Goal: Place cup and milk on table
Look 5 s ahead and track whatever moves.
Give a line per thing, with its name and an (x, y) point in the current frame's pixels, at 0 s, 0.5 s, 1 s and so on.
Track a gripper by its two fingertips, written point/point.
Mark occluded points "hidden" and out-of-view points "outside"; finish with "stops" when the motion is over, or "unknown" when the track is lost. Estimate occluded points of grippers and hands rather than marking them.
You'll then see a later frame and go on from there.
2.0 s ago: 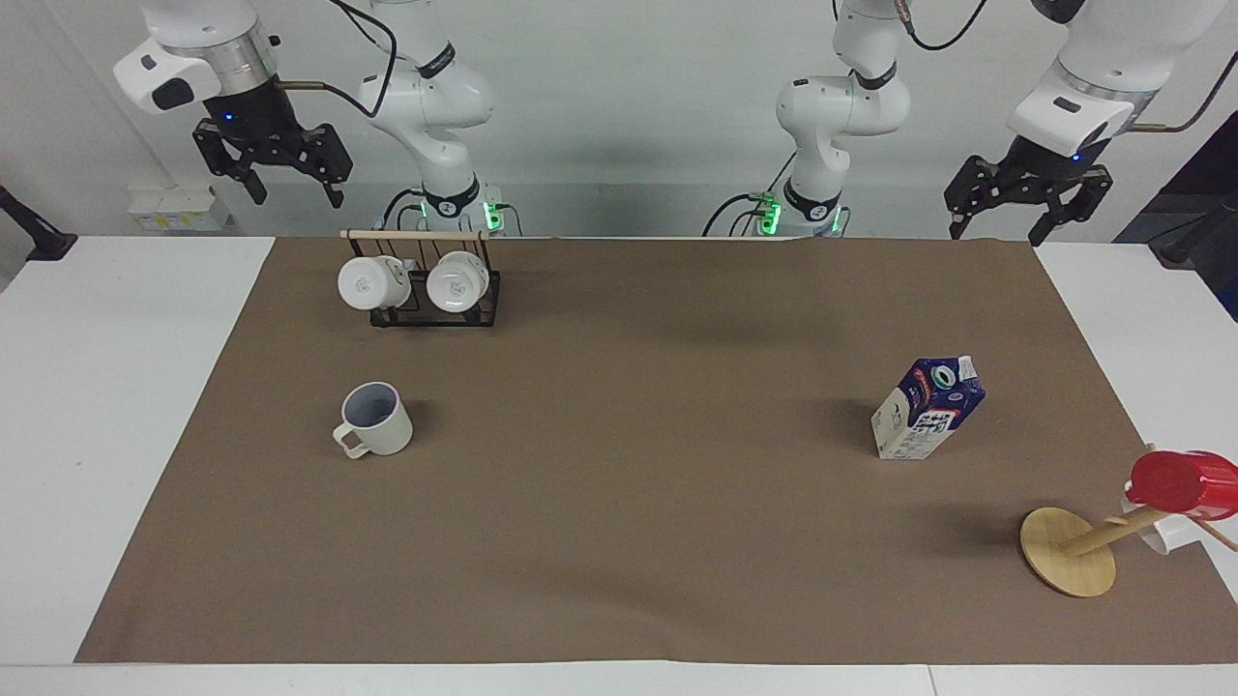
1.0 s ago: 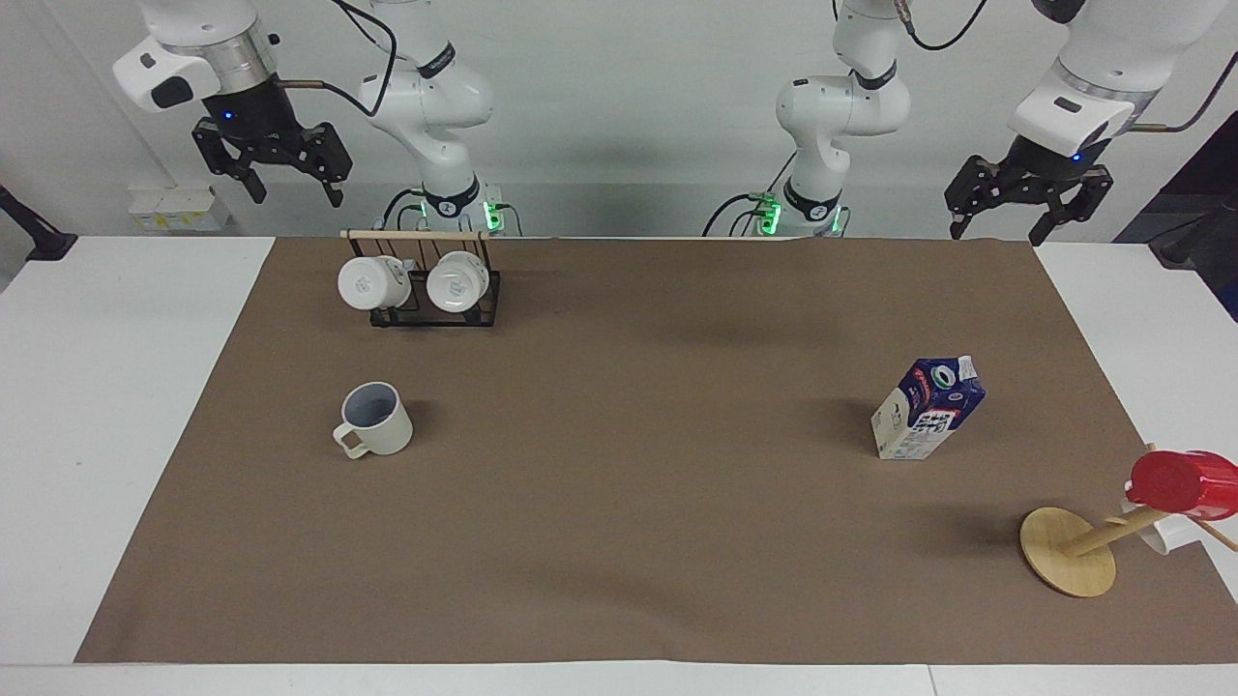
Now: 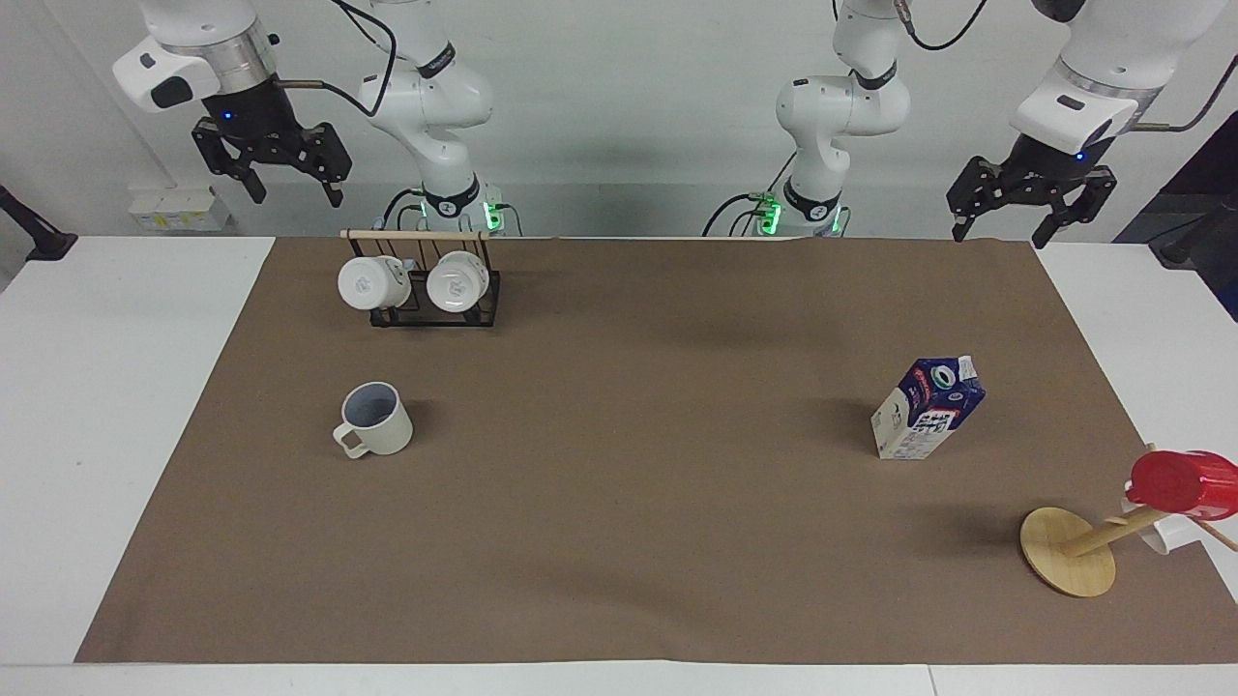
white mug with dark interior: (375, 420) (375, 420) (375, 420) (375, 420) (375, 420) (375, 420) (375, 420) (377, 418) (393, 413) (486, 384) (542, 384)
robot's right gripper: (263, 198)/(334, 202) (264, 205)/(334, 209) (296, 286)/(363, 289) (348, 367)/(410, 366) (361, 390)/(420, 389) (373, 409)/(429, 407) (389, 413)/(418, 412) (401, 415)/(404, 414) (426, 397)/(429, 397) (529, 368)/(532, 367) (615, 372)/(618, 371)

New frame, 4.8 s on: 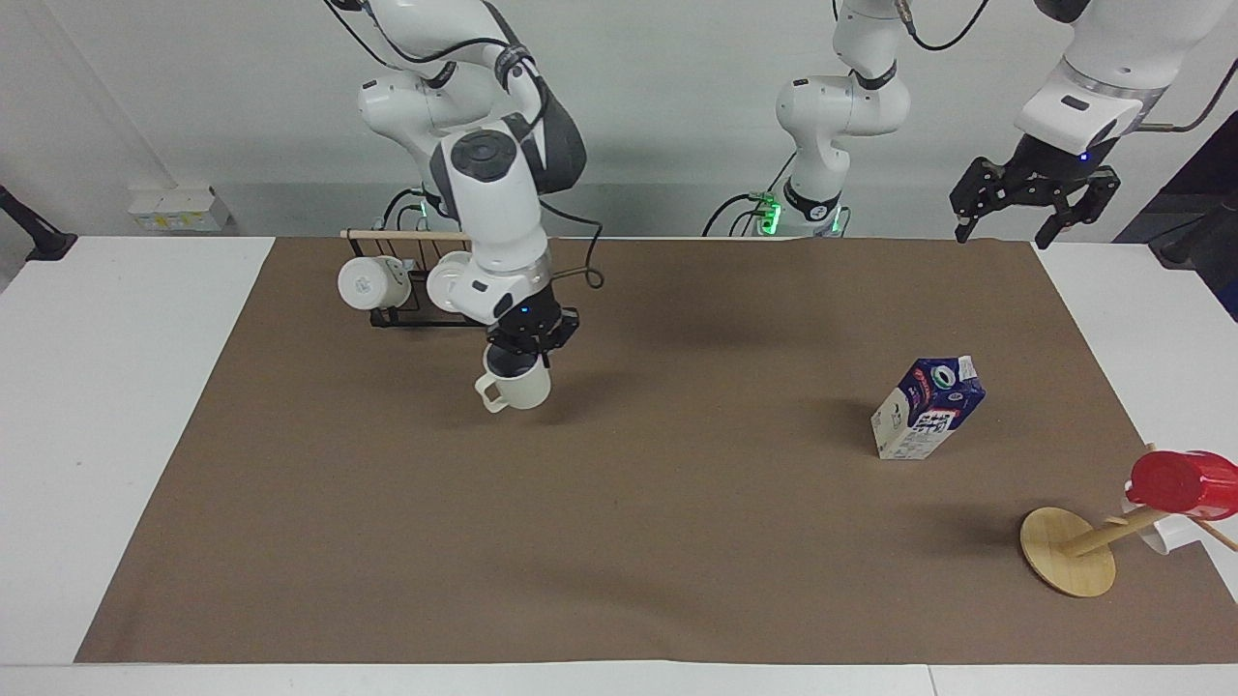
white mug with dark interior: (515, 379) (582, 391) (612, 399) stops
blue and white milk carton: (927, 408) (927, 408) (927, 408) (927, 408) (927, 408) (927, 408) (927, 408) (927, 408) (927, 408) (925, 408) (898, 402)
robot's left gripper: (965, 238)/(1040, 244) (965, 238)/(1040, 244) (965, 238)/(1040, 244) (969, 243)/(1045, 248) (969, 263)/(1045, 268) (959, 300)/(1033, 306) (946, 329)/(1017, 334) (933, 360)/(1000, 365) (921, 385)/(984, 390) (917, 389)/(971, 393) (924, 384)/(953, 386)
robot's right gripper: (591, 364)/(594, 363) (639, 383)/(641, 383) (636, 396)/(639, 396) (635, 398)/(638, 397) (626, 399)/(651, 395) (577, 365)/(635, 361) (485, 333)/(547, 335) (381, 293)/(446, 301) (342, 241)/(409, 252) (263, 211)/(330, 223) (259, 205)/(328, 214)

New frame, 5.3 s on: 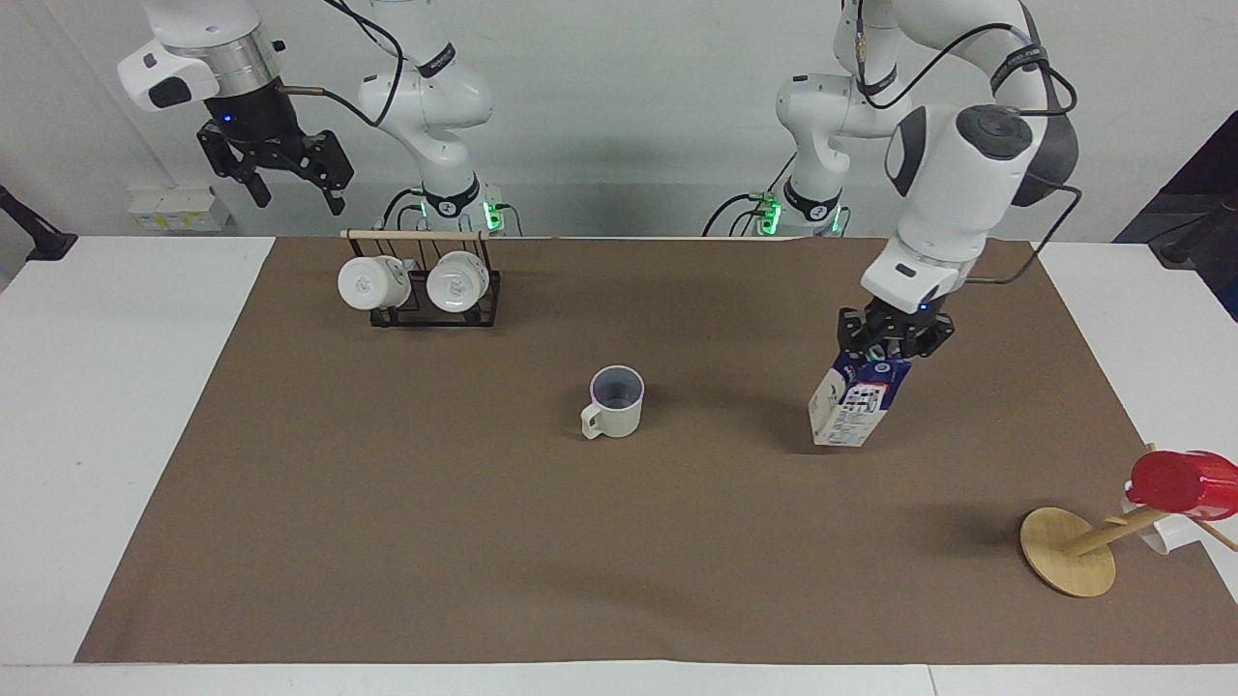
blue and white milk carton: (859, 392) (771, 375) (724, 371) (683, 374) (687, 383) stops
robot's left gripper: (861, 371)/(889, 372) (749, 348)/(776, 348) (689, 352)/(715, 352) (675, 354)/(701, 354) (679, 364)/(705, 363) (668, 362)/(724, 361) (721, 337)/(782, 334) (816, 293)/(883, 296) (923, 247)/(997, 251) (971, 236)/(1046, 241) (973, 233)/(1048, 237)

